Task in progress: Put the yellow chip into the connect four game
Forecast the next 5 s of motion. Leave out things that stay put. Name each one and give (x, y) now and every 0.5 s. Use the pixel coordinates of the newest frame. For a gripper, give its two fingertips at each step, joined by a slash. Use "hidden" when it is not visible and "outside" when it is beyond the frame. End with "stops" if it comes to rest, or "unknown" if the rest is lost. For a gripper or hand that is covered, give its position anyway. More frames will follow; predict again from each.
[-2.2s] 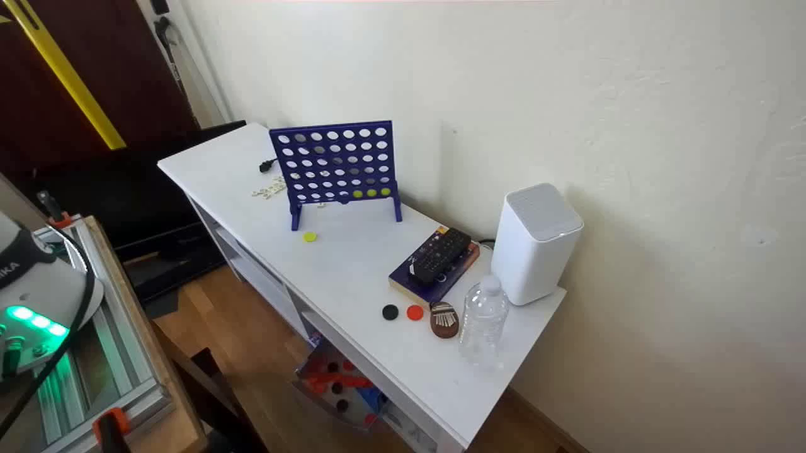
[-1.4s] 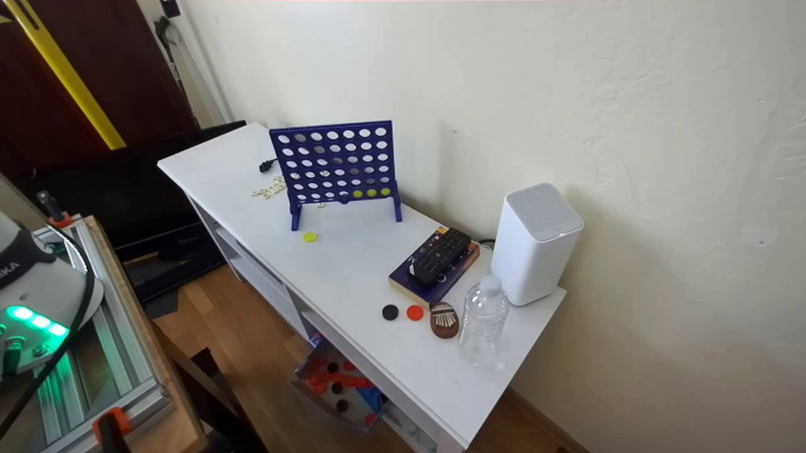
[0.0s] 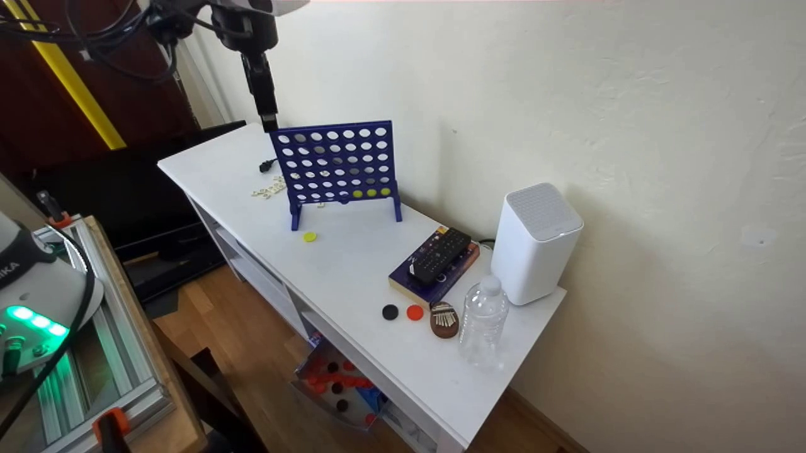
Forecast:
gripper: (272, 131)/(266, 103) (273, 149)/(269, 120) (276, 167)/(272, 138) (289, 218)/(287, 187) (297, 233)/(295, 203) (297, 234)/(296, 205) (305, 238)/(301, 210) (312, 245)/(306, 218) stops

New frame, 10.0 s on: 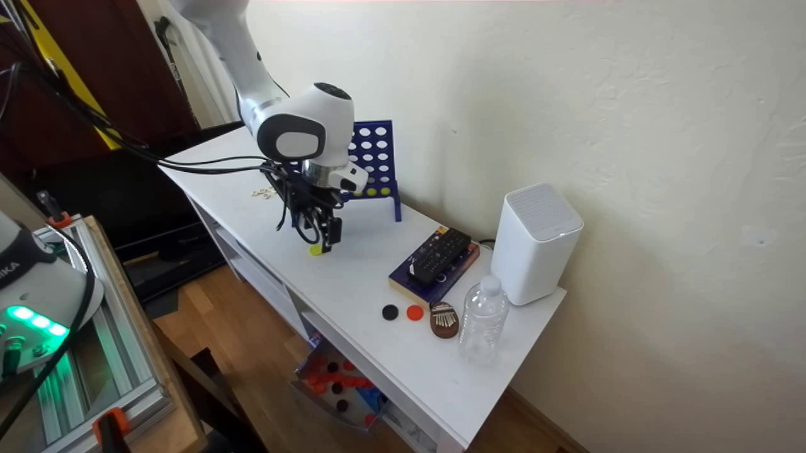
yellow chip: (316, 250) (316, 250) (316, 250) (315, 249) (314, 247) (318, 245) (322, 237) (326, 215) (321, 181) (322, 164) (324, 155)
gripper: (326, 251)/(309, 230) (324, 254)/(309, 236) (324, 255)/(311, 240) (321, 249)/(314, 241) (321, 248)/(315, 241) (325, 249)/(319, 241) (330, 241)/(323, 234) (332, 215)/(325, 209) (331, 177)/(321, 172) (330, 160)/(319, 156) (333, 152)/(322, 148)

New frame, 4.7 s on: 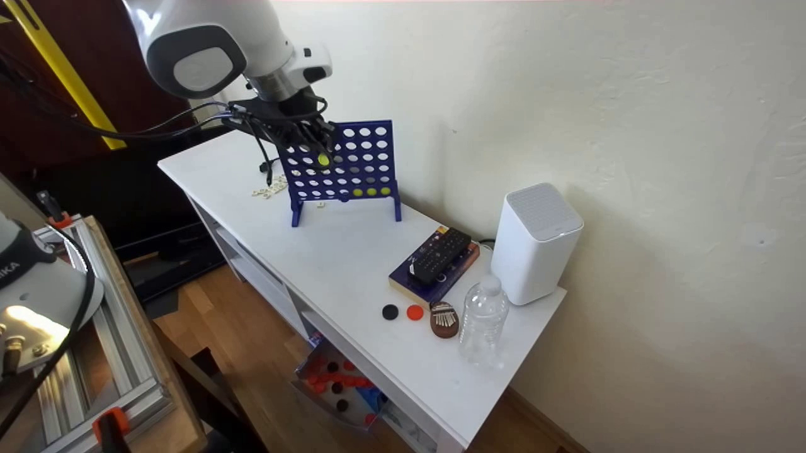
yellow chip: (324, 159) (324, 153) (322, 149) (322, 144) (323, 138) (319, 126) (316, 118) (316, 117) (314, 114) (319, 113) (323, 112)
gripper: (333, 156)/(322, 152) (332, 148)/(320, 144) (331, 145)/(320, 141) (332, 142)/(321, 138) (332, 136)/(320, 131) (328, 124)/(315, 121) (324, 118)/(311, 114) (322, 115)/(308, 111) (323, 112)/(309, 108) (328, 110)/(314, 106) (334, 110)/(320, 105)

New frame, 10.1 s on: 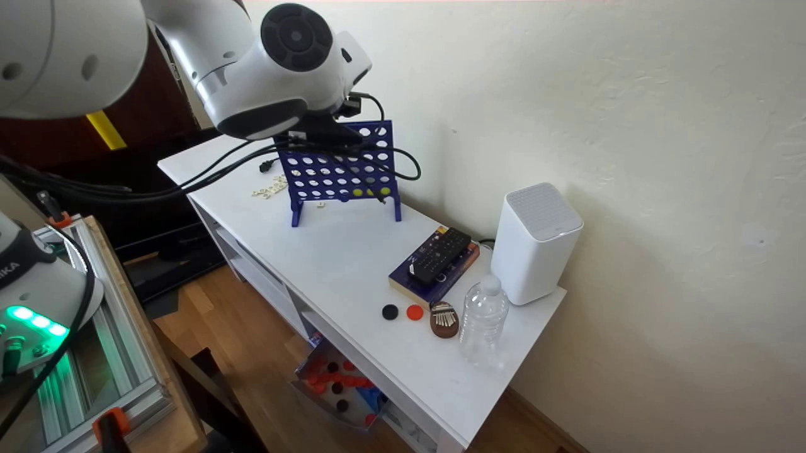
yellow chip: (334, 115) (335, 116) (335, 117) (334, 118) (334, 122) (335, 123) (336, 123) (336, 124) (339, 153) (343, 183) (343, 187)
gripper: (337, 117)/(322, 116) (340, 117)/(325, 115) (339, 117)/(325, 115) (338, 116)/(324, 114) (337, 118)/(322, 116) (337, 120)/(322, 118) (340, 120)/(325, 118) (339, 122)/(325, 120) (341, 121)/(324, 119) (351, 121)/(313, 116) (354, 113)/(312, 108)

